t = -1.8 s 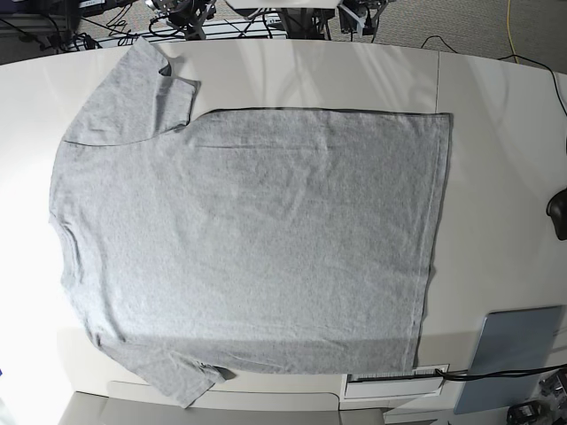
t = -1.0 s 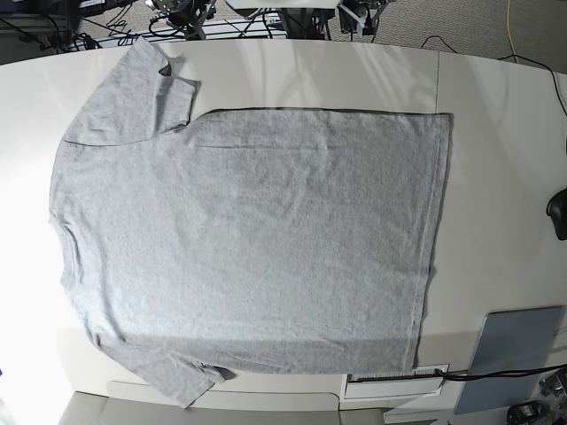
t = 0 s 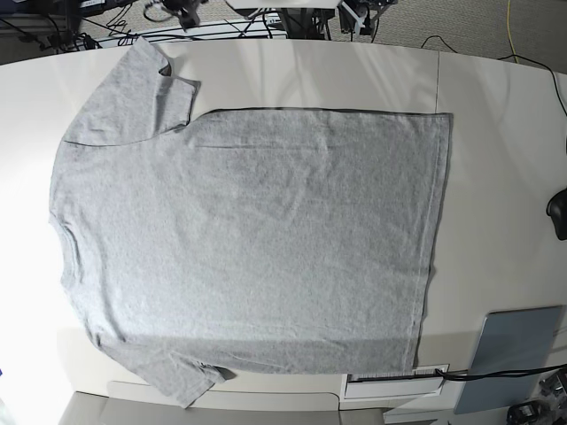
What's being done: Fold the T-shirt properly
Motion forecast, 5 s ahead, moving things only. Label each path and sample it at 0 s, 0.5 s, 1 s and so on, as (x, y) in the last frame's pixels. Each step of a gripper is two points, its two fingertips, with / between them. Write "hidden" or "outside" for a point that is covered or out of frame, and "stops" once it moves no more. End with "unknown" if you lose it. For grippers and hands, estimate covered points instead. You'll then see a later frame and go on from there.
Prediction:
robot's left gripper: (355, 3)/(349, 3) outside (427, 7)/(420, 4) (448, 110)/(428, 90) (450, 140)/(433, 120) (438, 157)/(427, 142) (431, 140)/(430, 137) (431, 139)/(430, 137) (431, 139)/(430, 137) (431, 139)/(430, 137) (430, 133)/(429, 131)
robot's right gripper: outside outside outside (92, 52)/(78, 64) (92, 58)/(78, 69) (90, 66)/(76, 77) (72, 65)/(62, 79) (73, 79)/(68, 94) (92, 89)/(89, 103) (109, 111)/(106, 125) (97, 113)/(96, 115)

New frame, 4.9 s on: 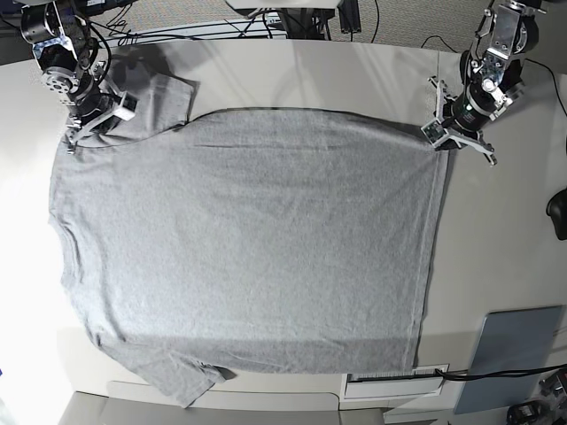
grey T-shirt: (238, 231) (237, 199) (236, 197) (239, 213) (243, 226) (245, 231) (245, 232) stops
robot's left gripper: (430, 137)/(429, 135) (433, 84)/(431, 82) (446, 78)/(444, 76) (454, 130)/(453, 128) (465, 159)/(463, 157) (456, 181)/(454, 179) (455, 209)/(453, 208) (451, 225)/(449, 224) (457, 222)/(443, 213) (436, 201)/(436, 201) (398, 175)/(398, 175)
robot's right gripper: (102, 115)/(101, 117) (77, 80)/(77, 82) (65, 78)/(64, 80) (59, 145)/(58, 147) (84, 185)/(83, 187) (96, 210)/(95, 211) (84, 221)/(83, 222) (82, 220)/(81, 222) (88, 211)/(76, 226) (74, 214)/(74, 214) (94, 183)/(93, 183)

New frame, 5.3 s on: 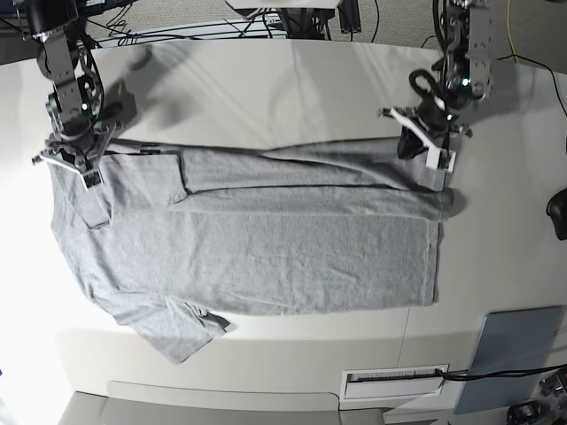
grey T-shirt: (244, 233) (232, 181) (233, 166) (235, 153) (241, 150) stops
robot's left gripper: (405, 154)/(405, 154) (414, 98)/(413, 98) (411, 59)/(410, 59) (415, 53)/(414, 53) (440, 47)/(439, 46) (487, 137)/(458, 127) (492, 219)/(467, 218) (463, 220)/(440, 220) (460, 223)/(436, 222) (439, 219)/(430, 218) (435, 217)/(433, 217)
robot's right gripper: (87, 156)/(87, 156) (64, 102)/(64, 102) (52, 65)/(52, 65) (45, 55)/(45, 55) (42, 76)/(42, 76) (41, 138)/(26, 145) (46, 197)/(23, 202) (51, 191)/(29, 196) (52, 188)/(29, 193) (53, 188)/(31, 194) (73, 216)/(51, 223)

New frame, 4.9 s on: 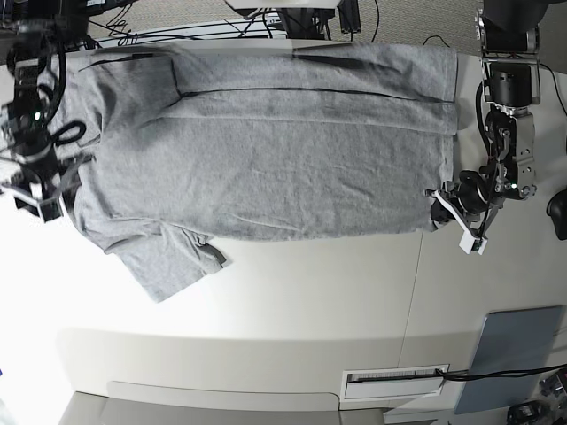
grey T-shirt: (241, 150) (241, 150) (241, 150) (241, 150) (240, 150) (239, 147) (238, 135) (241, 109) (241, 104) stops
robot's left gripper: (435, 218)/(433, 217) (436, 217)/(435, 217) (437, 216)/(435, 216) (437, 217)/(435, 217) (437, 218)/(435, 218) (435, 228)/(433, 228) (443, 204)/(441, 204) (453, 159)/(452, 159) (449, 134)/(448, 133) (452, 128)/(450, 127) (453, 128)/(452, 127)
robot's right gripper: (71, 200)/(49, 208) (102, 250)/(82, 258) (139, 262)/(119, 266) (131, 244)/(116, 247) (128, 244)/(127, 244) (88, 248)/(87, 249) (58, 210)/(57, 211) (43, 142)/(41, 142) (44, 104)/(43, 105) (50, 83)/(50, 84) (63, 79)/(42, 90)

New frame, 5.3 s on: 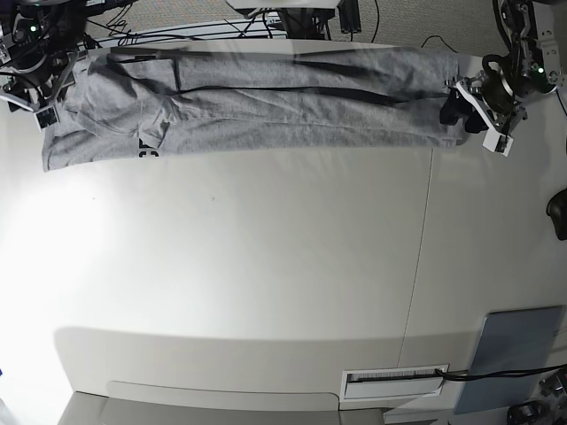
grey T-shirt: (245, 104) (255, 105) (266, 106) (252, 106) (238, 105) (229, 105) stops
robot's left gripper: (466, 133)/(443, 125) (456, 117)/(436, 113) (460, 124)/(457, 124) (466, 147)/(463, 146) (326, 122)/(323, 121) (269, 116)/(265, 114) (256, 137)/(233, 122) (338, 160)/(314, 147) (349, 158)/(326, 146) stops
robot's right gripper: (60, 91)/(38, 100) (60, 99)/(38, 108) (61, 100)/(39, 109) (64, 105)/(42, 114) (64, 106)/(42, 115) (64, 106)/(42, 115) (64, 106)/(42, 115) (70, 105)/(48, 110) (105, 82)/(88, 82) (107, 88)/(91, 87) (102, 100)/(85, 99)

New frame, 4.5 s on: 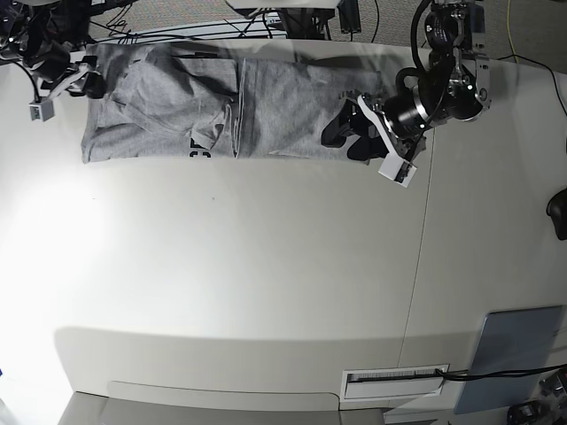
grey T-shirt: (228, 105) (228, 105) (229, 105) (231, 106) (215, 107) (184, 108) (197, 112) (227, 117) (256, 120) (279, 113) (297, 106)
robot's left gripper: (349, 158)/(326, 146) (349, 158)/(326, 146) (349, 158)/(326, 146) (350, 158)/(326, 146) (350, 158)/(326, 146) (354, 157)/(330, 145) (359, 143)/(335, 132) (358, 129)/(334, 118) (357, 128)/(333, 116) (357, 128)/(333, 116) (392, 149)/(367, 138)
robot's right gripper: (110, 87)/(94, 86) (100, 103)/(83, 102) (130, 97)/(114, 96) (143, 99)/(128, 99) (146, 99)/(141, 99) (85, 103)/(82, 103) (133, 138)/(129, 139) (250, 130)/(245, 132) (294, 122)/(290, 125) (327, 104)/(322, 107) (336, 96)/(333, 100)

